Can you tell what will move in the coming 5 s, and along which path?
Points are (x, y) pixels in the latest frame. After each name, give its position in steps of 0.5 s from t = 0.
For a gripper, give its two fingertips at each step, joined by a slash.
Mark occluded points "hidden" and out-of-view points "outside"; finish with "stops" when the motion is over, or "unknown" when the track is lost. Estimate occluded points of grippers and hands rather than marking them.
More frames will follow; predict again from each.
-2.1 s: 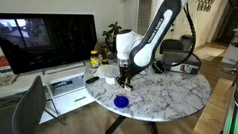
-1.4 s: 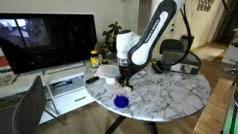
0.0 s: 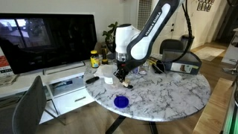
light wooden block: (125, 83) (125, 72) (120, 66) (114, 63) (110, 63) (107, 66) (109, 76) (110, 82) stops
gripper: (123, 81)/(121, 82) (125, 70)/(123, 71) (120, 63)/(118, 64) (114, 58)/(112, 59) (109, 61)/(108, 61) (107, 62)/(105, 63) (108, 62)/(102, 64) (114, 51)/(103, 52) (130, 47)/(118, 48) stops

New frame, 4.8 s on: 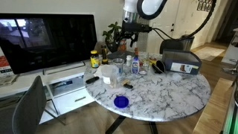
tan wooden block: (125, 82) (125, 82) (125, 82) (125, 82) (125, 82) (125, 82) (125, 82) (126, 82) (125, 78) (124, 70) (121, 66)
gripper: (130, 47)/(118, 47) (132, 53)/(120, 52) (133, 62)/(121, 61) (133, 71)/(122, 69) (133, 75)/(122, 73) (133, 78)/(122, 76) (131, 80)/(124, 78) (130, 82)/(124, 80) (128, 81)/(125, 80) (126, 72)/(123, 71) (124, 61)/(121, 60)

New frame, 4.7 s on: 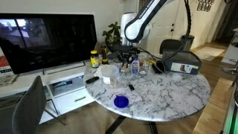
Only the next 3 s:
tan wooden block: (124, 67) (120, 65) (116, 63) (112, 64) (110, 70) (111, 80) (111, 80)
gripper: (127, 67)/(124, 67) (121, 60)/(118, 59) (117, 62)/(113, 62) (115, 65)/(111, 64) (112, 67)/(108, 66) (113, 61)/(102, 60) (124, 51)/(110, 53)

